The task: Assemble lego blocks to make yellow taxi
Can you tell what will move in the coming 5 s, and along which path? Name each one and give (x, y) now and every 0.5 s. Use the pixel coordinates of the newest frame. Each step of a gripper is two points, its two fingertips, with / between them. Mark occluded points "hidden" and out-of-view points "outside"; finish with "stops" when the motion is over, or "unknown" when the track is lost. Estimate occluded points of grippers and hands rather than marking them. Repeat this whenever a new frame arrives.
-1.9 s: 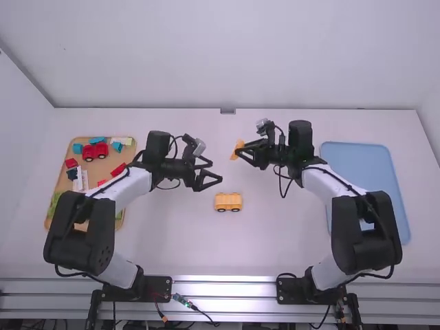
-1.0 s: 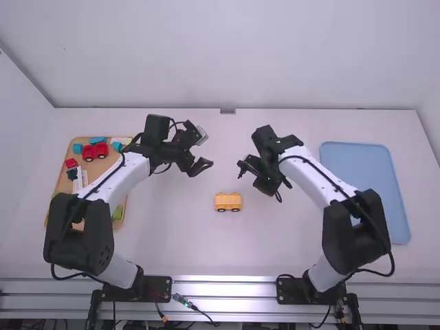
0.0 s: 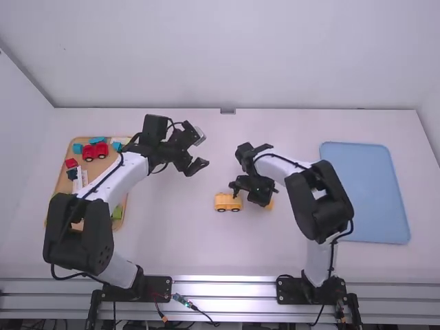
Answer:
robot's left gripper: (193, 141)/(207, 162) (192, 141)/(207, 162) (192, 141)/(207, 162) (192, 141)/(207, 162) (195, 144)/(208, 166) (214, 163)/(214, 191) (220, 175)/(220, 204) (220, 181)/(220, 208) stops
robot's right gripper: (262, 205)/(264, 198) (263, 204)/(264, 197) (266, 202)/(267, 194) (264, 209)/(268, 185) (258, 198)/(261, 170) (264, 203)/(267, 175) (262, 207)/(265, 181) (265, 207)/(265, 184) (263, 209)/(263, 188) (264, 205)/(264, 192) (265, 202)/(265, 196)

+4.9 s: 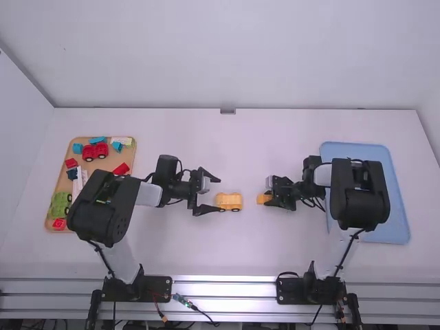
yellow curved lego brick: (266, 199) (265, 197) (256, 197) (250, 192) (240, 194) (236, 194) stops
robot's left gripper: (221, 181)/(221, 208) (225, 186)/(224, 213) (226, 186)/(227, 210) (230, 186)/(232, 211) (231, 190)/(232, 205) stops
robot's right gripper: (265, 203)/(265, 195) (264, 201)/(264, 194) (256, 200)/(256, 194) (251, 196)/(250, 189) (242, 198)/(241, 192) (230, 198)/(229, 192) stops

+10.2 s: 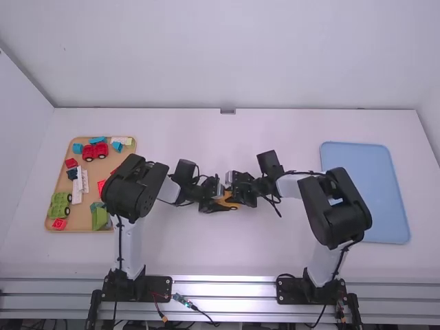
yellow curved lego brick: (232, 196) (232, 196) (232, 195) (232, 195) (231, 195) (228, 194) (226, 192) (267, 169) (329, 162) (345, 172) (347, 186)
yellow lego car base: (227, 201) (227, 201) (228, 200) (228, 200) (226, 200) (226, 199) (229, 198) (270, 174) (330, 169) (343, 179) (344, 190)
robot's left gripper: (230, 194)/(230, 208) (230, 194)/(230, 208) (230, 193)/(230, 207) (231, 190)/(230, 213) (222, 191)/(222, 214) (209, 173)/(211, 198) (199, 173)/(201, 197) (201, 164)/(207, 189) (201, 154)/(209, 179) (201, 153)/(210, 177) (202, 154)/(215, 175)
robot's right gripper: (226, 200)/(226, 193) (225, 202)/(226, 192) (232, 208)/(232, 183) (241, 199)/(244, 174) (237, 206)/(242, 181) (223, 211)/(226, 187) (220, 203)/(221, 190) (257, 177)/(264, 164) (326, 162)/(342, 158) (332, 177)/(358, 179) (325, 167)/(354, 168)

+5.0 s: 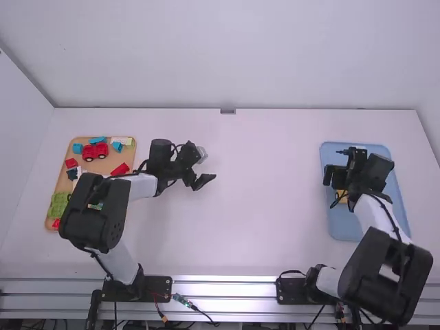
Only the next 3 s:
robot's left gripper: (202, 154)/(215, 175) (185, 154)/(208, 163) (171, 142)/(196, 148) (140, 143)/(160, 144) (142, 172)/(153, 173) (148, 198)/(149, 198) (147, 198)/(147, 198)
robot's right gripper: (325, 167)/(354, 168) (290, 169)/(319, 164) (276, 170)/(303, 162) (303, 167)/(324, 167) (305, 193)/(315, 194) (310, 196)/(311, 196) (315, 190)/(315, 190)

